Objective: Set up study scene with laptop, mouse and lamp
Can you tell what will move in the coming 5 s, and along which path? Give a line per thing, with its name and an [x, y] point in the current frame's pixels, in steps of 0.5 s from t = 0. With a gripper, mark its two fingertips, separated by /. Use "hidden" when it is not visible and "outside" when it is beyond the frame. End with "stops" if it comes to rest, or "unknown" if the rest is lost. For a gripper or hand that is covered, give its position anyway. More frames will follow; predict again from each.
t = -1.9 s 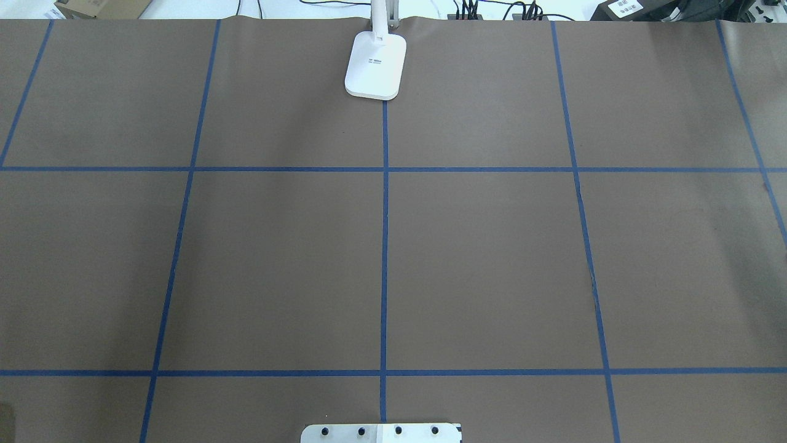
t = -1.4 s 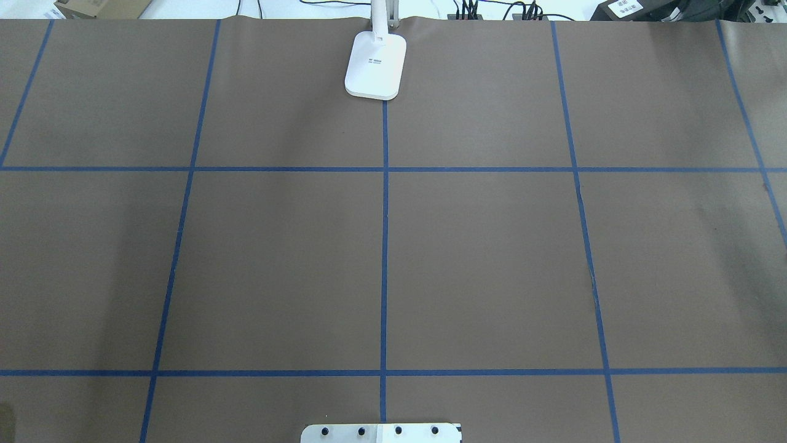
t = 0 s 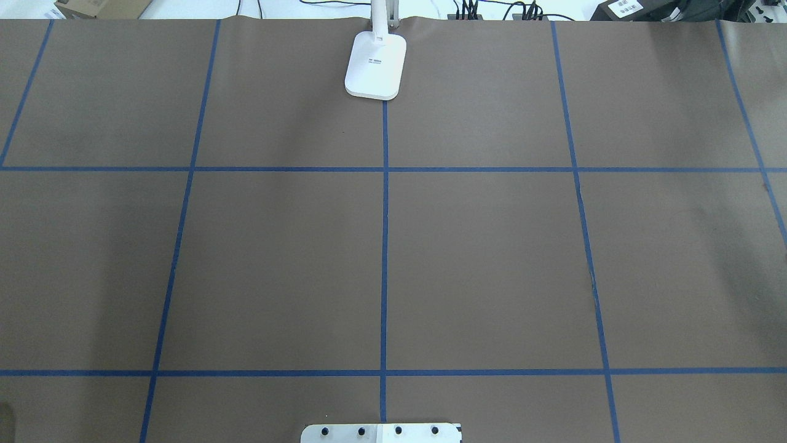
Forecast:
robot's right gripper: outside [782, 158]/outside [781, 172]/outside [778, 176]/outside stops

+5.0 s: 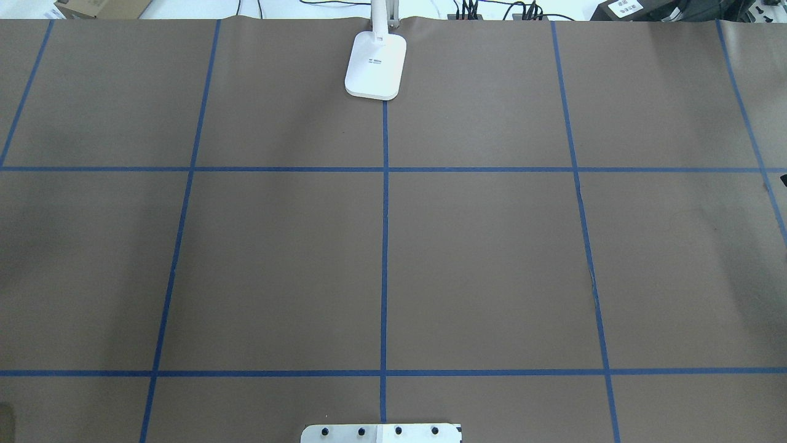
grey laptop: hidden [0, 219] [47, 174] [109, 153] [195, 197] [241, 219] [283, 186] [293, 166] [302, 159] [312, 153] [319, 152]
robot's left gripper: outside outside outside [64, 65]/[65, 62] [174, 125]/[175, 122] [246, 127]/[246, 125] [273, 99]/[274, 97] [283, 81]/[284, 78] [294, 70]/[294, 67] [309, 76]/[309, 73] [320, 77]/[320, 75]
robot's right gripper: [779, 180]/outside [776, 176]/outside [768, 161]/outside [765, 157]/outside [766, 159]/outside [768, 162]/outside stops

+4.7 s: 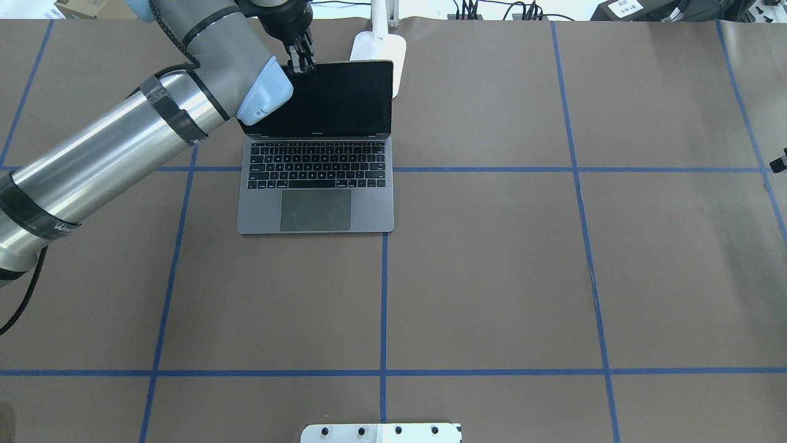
robot's left gripper: [314, 77]/[314, 75] [323, 79]/[323, 76] [325, 84]/[324, 72] [288, 112]/[290, 65] [182, 157]/[208, 103] [82, 178]/[132, 135] [31, 160]/[90, 129] [25, 156]/[84, 127] [22, 153]/[83, 124] [27, 151]/[87, 123] [31, 148]/[91, 120]
robot's right gripper: [769, 166]/outside [769, 167]/outside [768, 166]/outside [766, 161]/outside [777, 177]/outside outside outside outside outside outside outside

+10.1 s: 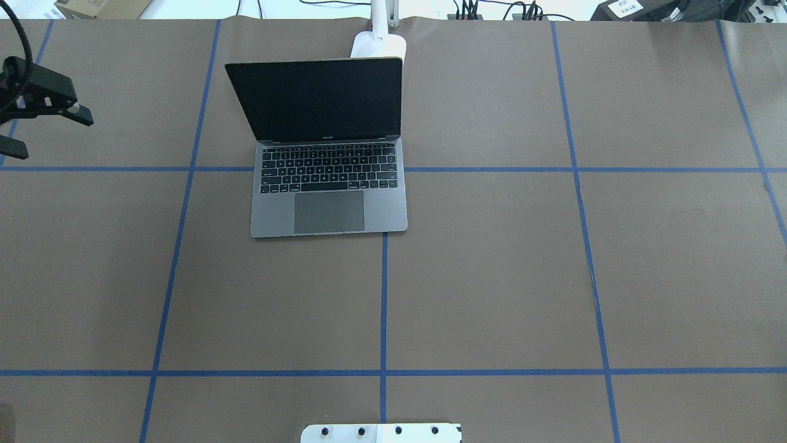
black mouse pad: hidden hidden hidden [782, 298] [671, 242] [597, 207] [549, 186] [514, 192] [498, 199] [492, 202] [492, 203]
robot's left gripper: [27, 150]/[88, 119] [26, 150]/[87, 119] [24, 151]/[85, 120] [19, 158]/[80, 128] [12, 168]/[73, 138] [9, 167]/[70, 136] [6, 165]/[67, 134] [4, 164]/[66, 132] [1, 162]/[62, 130] stops
robot's right gripper: outside outside outside outside [651, 200]/[651, 200] [579, 174]/[580, 174] [541, 155]/[541, 155] [499, 159]/[499, 159] [477, 171]/[477, 171] stops

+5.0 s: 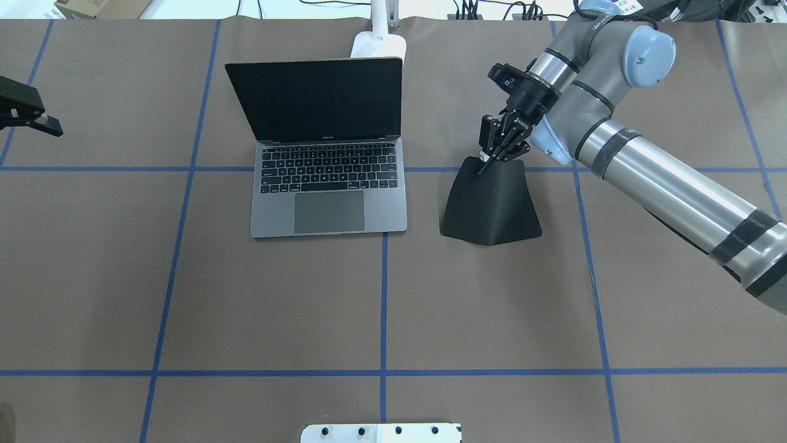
robot's left gripper: outside/[56, 130] outside/[54, 129] outside/[51, 128] outside/[51, 127] outside/[52, 126] outside/[52, 127] outside/[40, 141] outside outside outside outside
robot's right gripper: [475, 172]/[475, 172] [473, 163]/[481, 169] [482, 148]/[490, 155] [500, 123]/[509, 133] [556, 127]/[568, 141] [639, 142]/[650, 150] [727, 158]/[745, 161] outside outside outside outside

